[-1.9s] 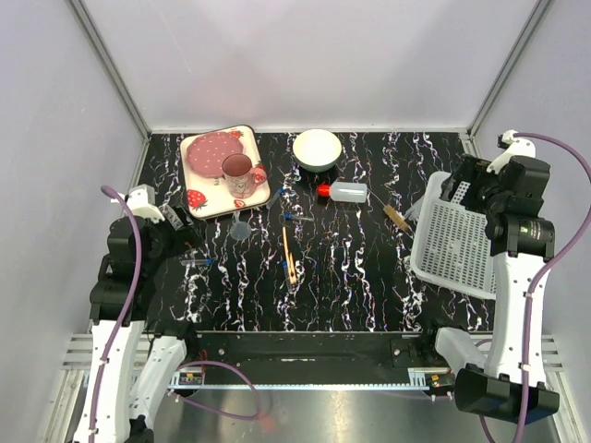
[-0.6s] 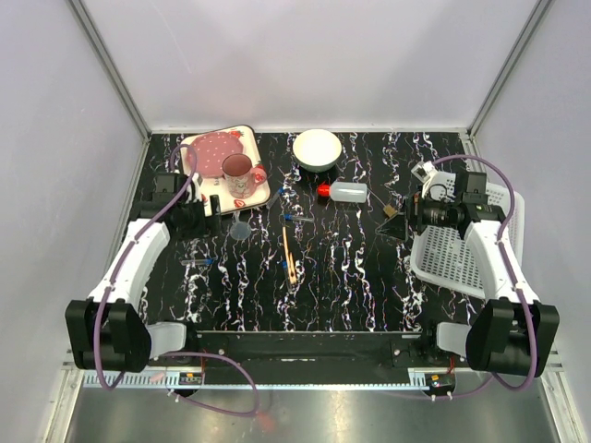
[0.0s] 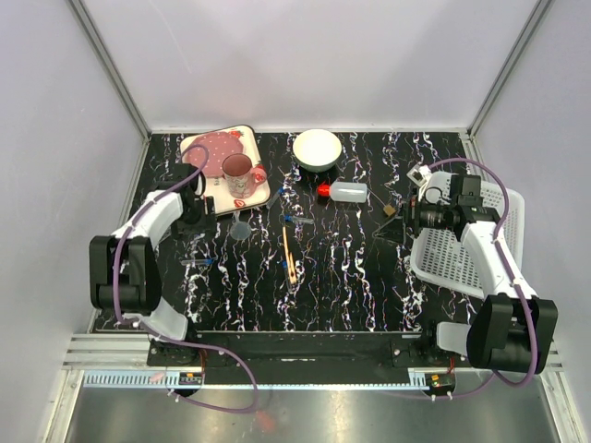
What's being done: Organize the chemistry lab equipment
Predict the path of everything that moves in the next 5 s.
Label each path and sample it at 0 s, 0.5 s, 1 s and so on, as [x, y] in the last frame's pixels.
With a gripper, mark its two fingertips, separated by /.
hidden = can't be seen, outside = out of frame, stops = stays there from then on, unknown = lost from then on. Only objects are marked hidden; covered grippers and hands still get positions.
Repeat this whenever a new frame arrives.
blue-capped test tube: hidden hidden hidden [213, 228] [263, 226] [283, 223] [302, 219] [318, 227] [326, 239] [329, 246] [329, 247]
robot's left gripper: [188, 239]/[211, 236] [192, 246]/[203, 244] [198, 245]/[200, 245] [214, 234]/[216, 234] [267, 227]/[268, 227] [304, 221]/[305, 221] [316, 221]/[316, 221] [306, 226]/[319, 221] [290, 229]/[306, 226] [313, 241]/[325, 240] [322, 244]/[329, 244]
robot's right gripper: [373, 234]/[383, 222] [371, 235]/[381, 222] [372, 236]/[382, 220] [373, 243]/[379, 221] [339, 272]/[337, 252] [317, 248]/[318, 241] [313, 240]/[314, 238] [318, 247]/[319, 246] [330, 259]/[331, 257] [332, 263]/[333, 261] [332, 264]/[332, 261]

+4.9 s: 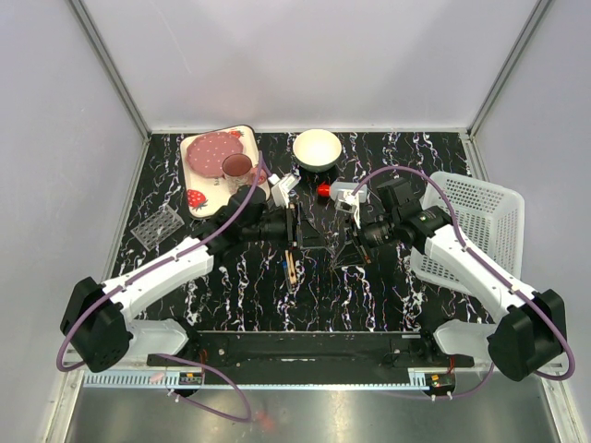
blue-capped test tube: [329, 247] [329, 248] [329, 248] [317, 253] [247, 231] [191, 221] hidden hidden [153, 201] stops
robot's left gripper: [322, 244]/[329, 244] [324, 242]/[330, 241] [326, 242]/[328, 241] [319, 245]/[320, 244] [242, 224]/[244, 224] [184, 218]/[186, 218] [159, 211]/[161, 210] [152, 205]/[154, 204] [152, 199]/[154, 198] stops
robot's right gripper: [332, 264]/[332, 261] [333, 265]/[333, 263] [333, 266]/[333, 264] [332, 275]/[335, 254] [344, 250]/[351, 227] [349, 246]/[359, 228] [355, 250]/[366, 230] stops

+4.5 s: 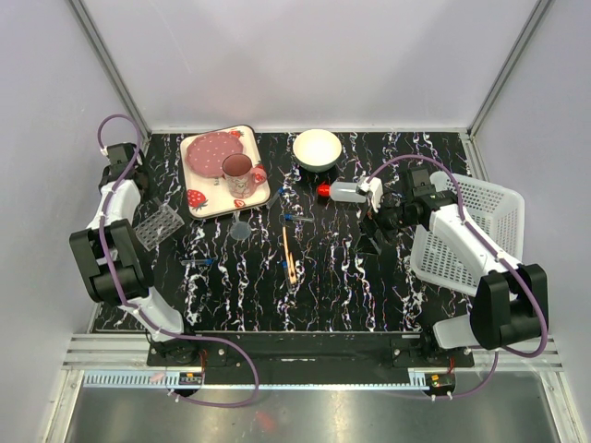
robot's left gripper: [152, 196]/[154, 195] [152, 196]/[154, 195] [153, 200]/[156, 198] [150, 201]/[158, 196] [147, 201]/[158, 194] [154, 202]/[161, 198] [158, 201]/[164, 198] [152, 200]/[162, 194] [152, 209]/[176, 195] [189, 252]/[212, 234] [177, 259]/[198, 236]

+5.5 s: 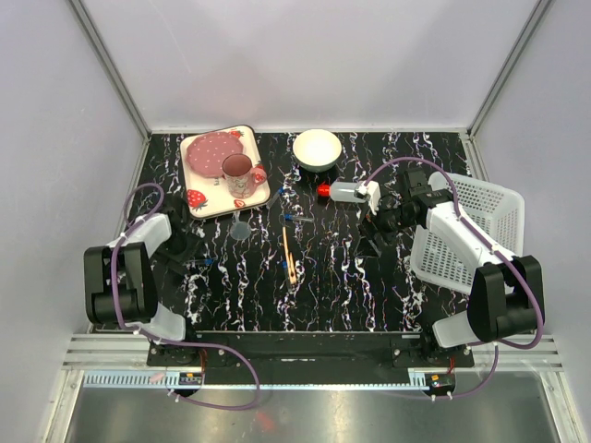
blue-capped test tube: [197, 262] [194, 264] [213, 252] [267, 259] [314, 274] [323, 281] [323, 282] [322, 278] [320, 265] [318, 251] [316, 248]
robot's left gripper: [189, 272]/[199, 256] [193, 265]/[196, 262] [205, 257]/[206, 255] [270, 259]/[271, 258] [324, 275]/[325, 275] [328, 279]/[329, 279] [329, 279]/[331, 279] [306, 248]/[319, 253] [286, 247]/[300, 248] [292, 241]/[306, 239] [305, 238]/[314, 237]
robot's right gripper: [355, 254]/[365, 234] [355, 254]/[365, 234] [355, 254]/[365, 234] [357, 262]/[356, 232] [347, 289]/[328, 258] [341, 287]/[326, 266] [333, 277]/[331, 274] [331, 285]/[330, 282] [329, 272]/[329, 269] [324, 261]/[324, 259] [324, 258]/[324, 256]

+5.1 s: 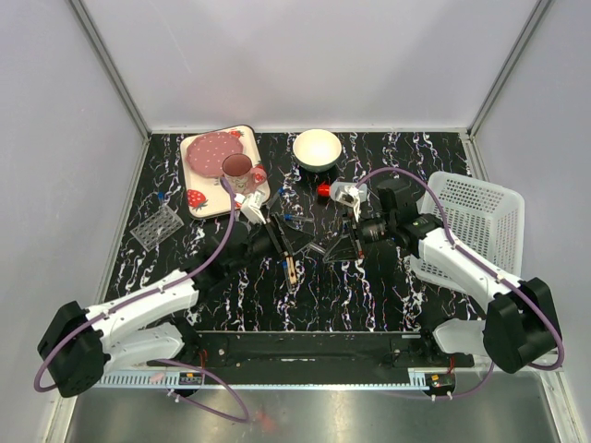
blue-capped test tube: [316, 247] [317, 245] [316, 247] [289, 242] [233, 222] hidden hidden [183, 216] hidden hidden hidden
robot's left gripper: [305, 238]/[314, 236] [310, 239]/[316, 237] [317, 239]/[317, 239] [277, 227]/[279, 227] [220, 211]/[221, 211] [196, 207]/[197, 206] [185, 206]/[186, 206] [175, 208]/[176, 207] [168, 207]/[169, 207] [169, 205]/[170, 204] [156, 202]/[158, 201]
robot's right gripper: [324, 258]/[324, 256] [325, 256]/[325, 254] [326, 258]/[326, 255] [347, 247]/[354, 227] [368, 239]/[381, 220] [371, 238]/[384, 217] [371, 238]/[385, 218] stops

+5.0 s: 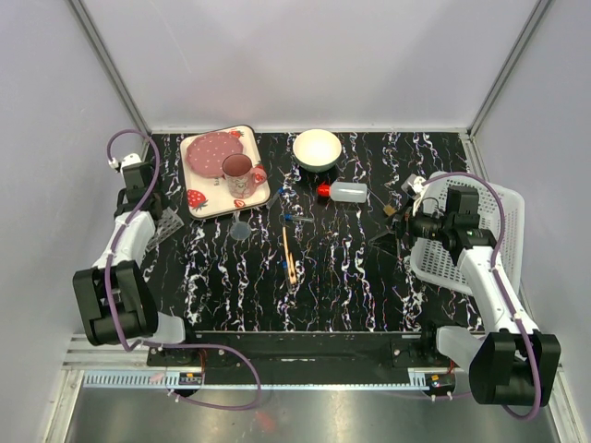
blue-capped test tube: [299, 218] [299, 218] [299, 218] [299, 218] [299, 218] [299, 218] [299, 218] [299, 218] [299, 218] [302, 225] [298, 232]
robot's left gripper: [156, 202]/[158, 201] [157, 202]/[159, 201] [157, 201]/[158, 201] [156, 204]/[161, 202] [141, 204]/[164, 192] [142, 205]/[171, 190] [205, 243]/[225, 232] [208, 246]/[228, 236] [207, 246]/[228, 236] [222, 252]/[237, 237] [260, 248]/[270, 234]
robot's right gripper: [370, 241]/[383, 222] [370, 240]/[383, 221] [370, 240]/[383, 222] [370, 240]/[383, 222] [370, 240]/[383, 222] [371, 240]/[383, 222] [331, 243]/[340, 220] [308, 226]/[315, 208] [304, 225]/[309, 213] [309, 225]/[310, 223] [306, 235]/[307, 234]

